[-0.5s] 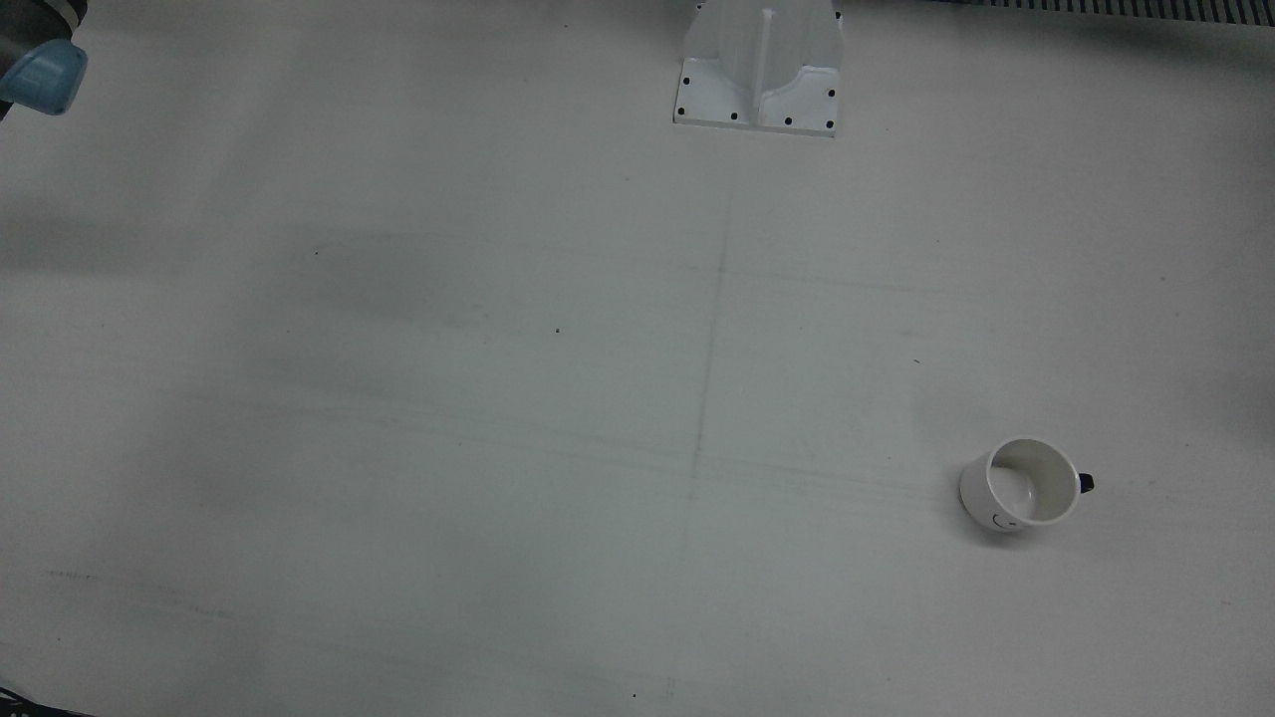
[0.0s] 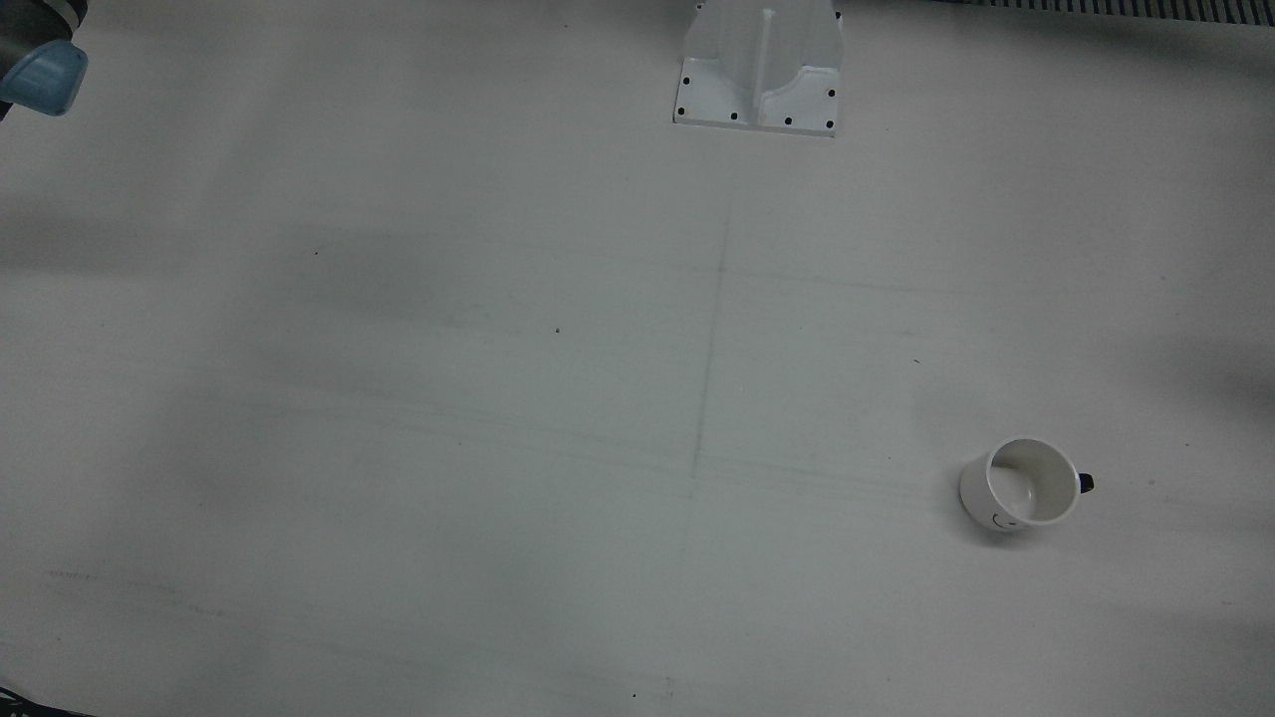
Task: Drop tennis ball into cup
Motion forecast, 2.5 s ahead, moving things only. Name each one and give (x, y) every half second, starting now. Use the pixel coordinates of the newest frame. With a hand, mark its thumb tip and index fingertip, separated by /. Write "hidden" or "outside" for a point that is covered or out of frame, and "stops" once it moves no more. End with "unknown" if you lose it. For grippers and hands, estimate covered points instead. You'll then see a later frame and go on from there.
yellow-green tennis ball: hidden (1201, 452) (1151, 461) (1065, 477) (1033, 484) (1024, 487)
white five-fingered robot hand: outside (1144, 412)/(1144, 430) (1109, 409)/(1091, 450) (1051, 404)/(1002, 482) (1106, 430)/(1056, 533) (1207, 468)/(1169, 591)

